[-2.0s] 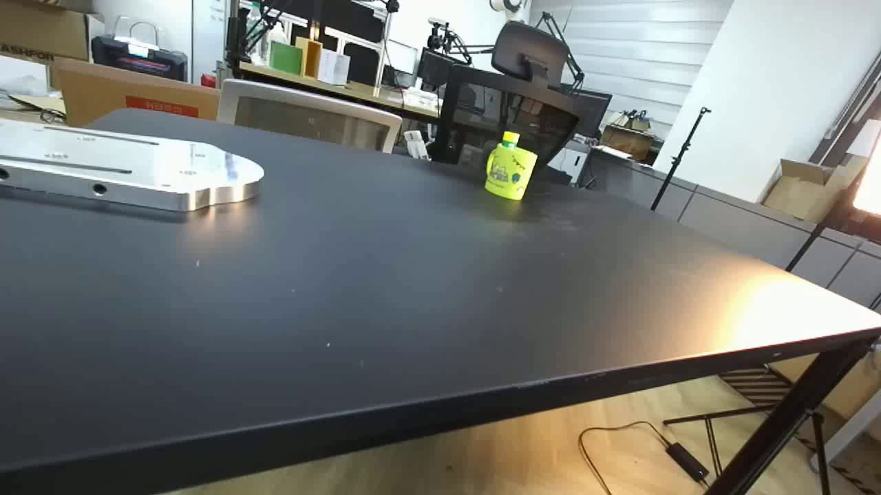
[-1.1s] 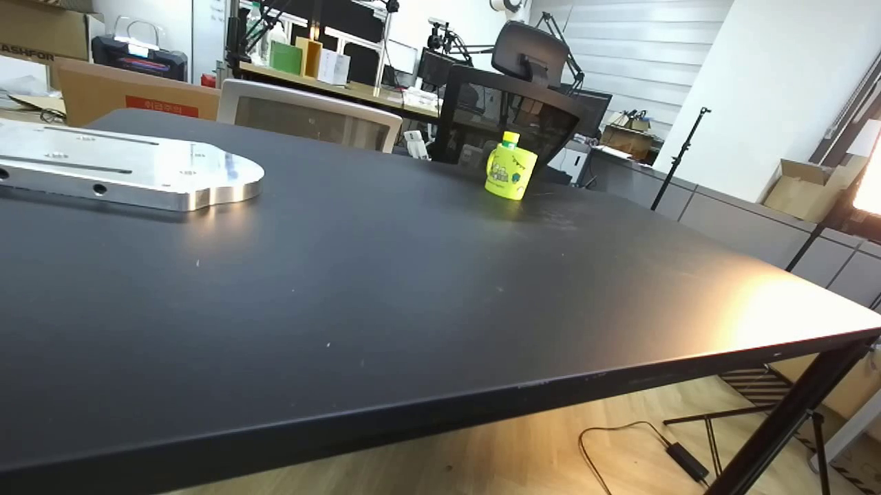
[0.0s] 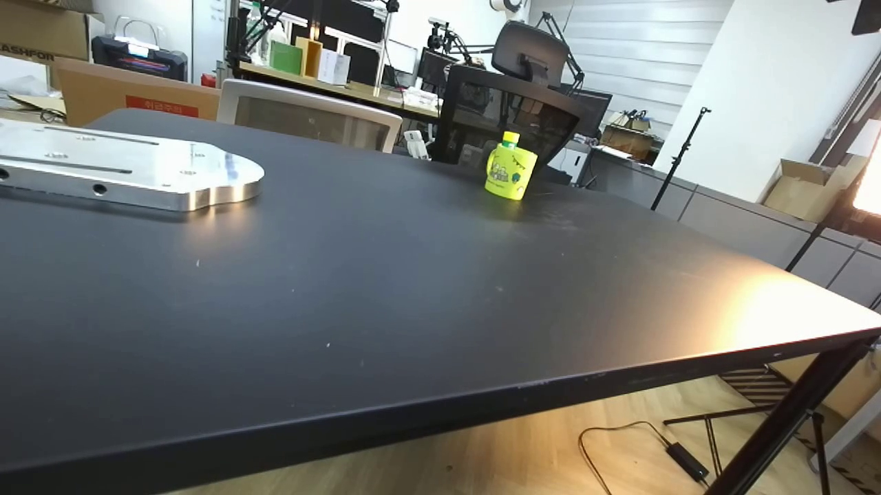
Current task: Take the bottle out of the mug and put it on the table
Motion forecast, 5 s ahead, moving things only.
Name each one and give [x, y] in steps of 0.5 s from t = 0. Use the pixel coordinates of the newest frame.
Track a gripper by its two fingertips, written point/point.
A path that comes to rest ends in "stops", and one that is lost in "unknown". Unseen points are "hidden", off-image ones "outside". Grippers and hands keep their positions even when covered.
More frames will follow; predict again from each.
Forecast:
gripper: [863, 30]/outside [864, 28]/outside [801, 52]/[781, 26] [695, 81]/[672, 65] [639, 86]/[614, 74] [637, 88]/[613, 77] [637, 88]/[613, 77] [617, 84]/[594, 74] [587, 77]/[564, 70] [570, 69]/[549, 64] [553, 89]/[532, 85]

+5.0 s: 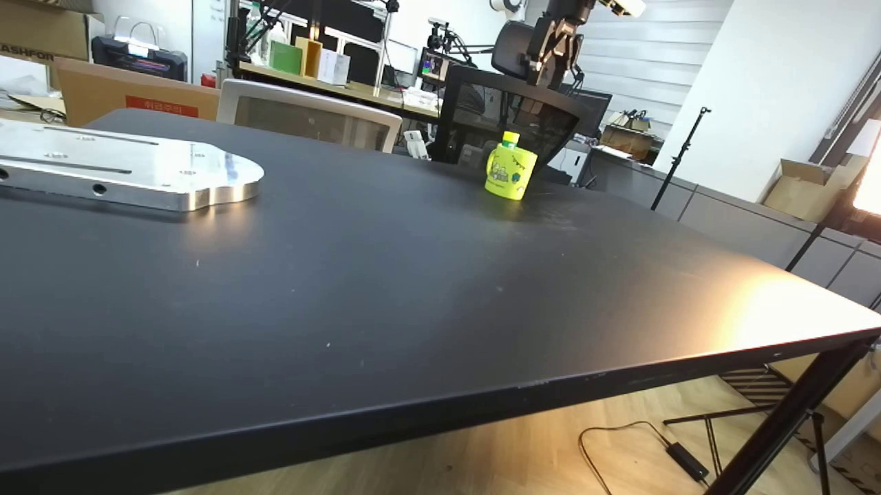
green and yellow glue stick bottle: [507, 164] [507, 164] [507, 164] [507, 164] [507, 164] [508, 164] [514, 166] [520, 168] [523, 169] [531, 138] [540, 103]
gripper: [553, 89]/[532, 85] [552, 98]/[531, 95] [543, 105]/[522, 103] [526, 128]/[506, 127] [523, 135]/[502, 136] [508, 135]/[497, 136] [513, 145]/[513, 145] [527, 147]/[517, 149] [535, 150]/[522, 152] [534, 149]/[527, 150] [544, 105]/[536, 104]

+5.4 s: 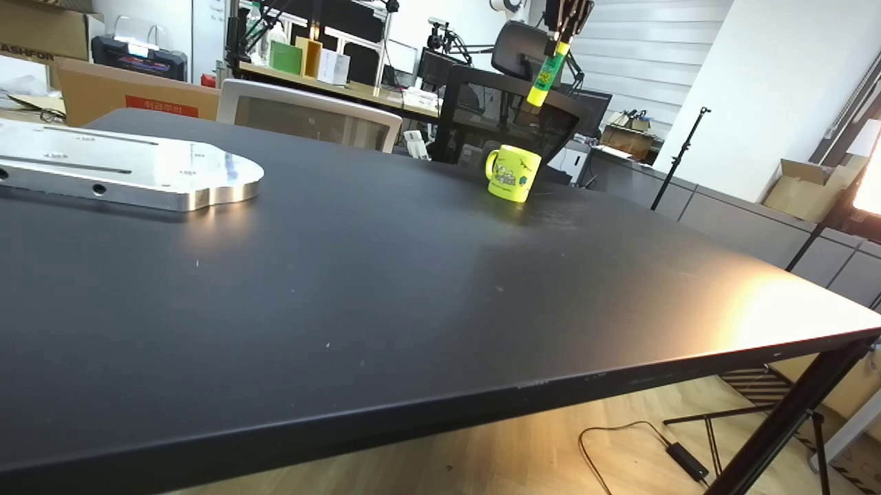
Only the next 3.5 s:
green and yellow glue stick bottle: [548, 74] [561, 66] [585, 85] [651, 136] [708, 179] [725, 214] [724, 233] [724, 235]
gripper: [557, 56]/[549, 55] [570, 48]/[563, 46] [593, 66]/[585, 64] [660, 118]/[652, 117] [724, 166]/[714, 165] [736, 197]/[725, 196] [733, 218]/[722, 217] [735, 217]/[717, 215]

